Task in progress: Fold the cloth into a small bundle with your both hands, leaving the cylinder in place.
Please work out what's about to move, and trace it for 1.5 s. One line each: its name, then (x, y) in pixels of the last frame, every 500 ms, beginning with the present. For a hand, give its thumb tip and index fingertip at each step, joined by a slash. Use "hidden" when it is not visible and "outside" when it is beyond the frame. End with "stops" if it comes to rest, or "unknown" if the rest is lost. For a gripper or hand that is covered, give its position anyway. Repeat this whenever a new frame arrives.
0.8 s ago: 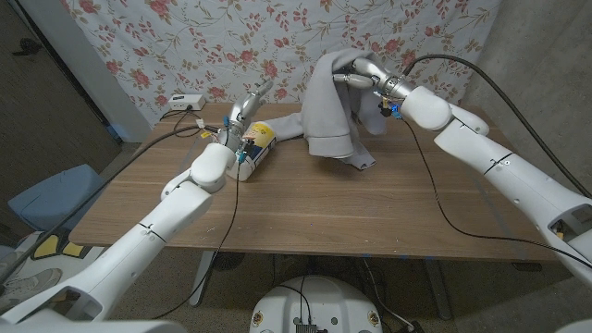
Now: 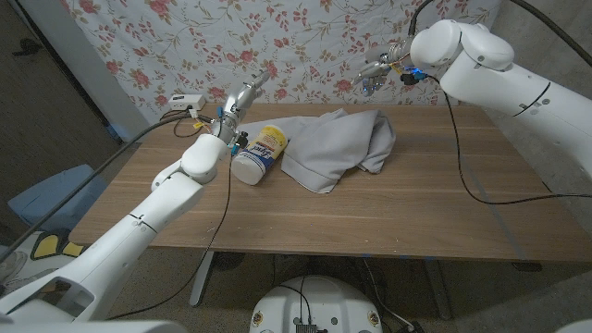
right robot hand: (352, 82)/(362, 66) (358, 71)/(365, 62) (340, 105)/(341, 100) (339, 113)/(344, 99)

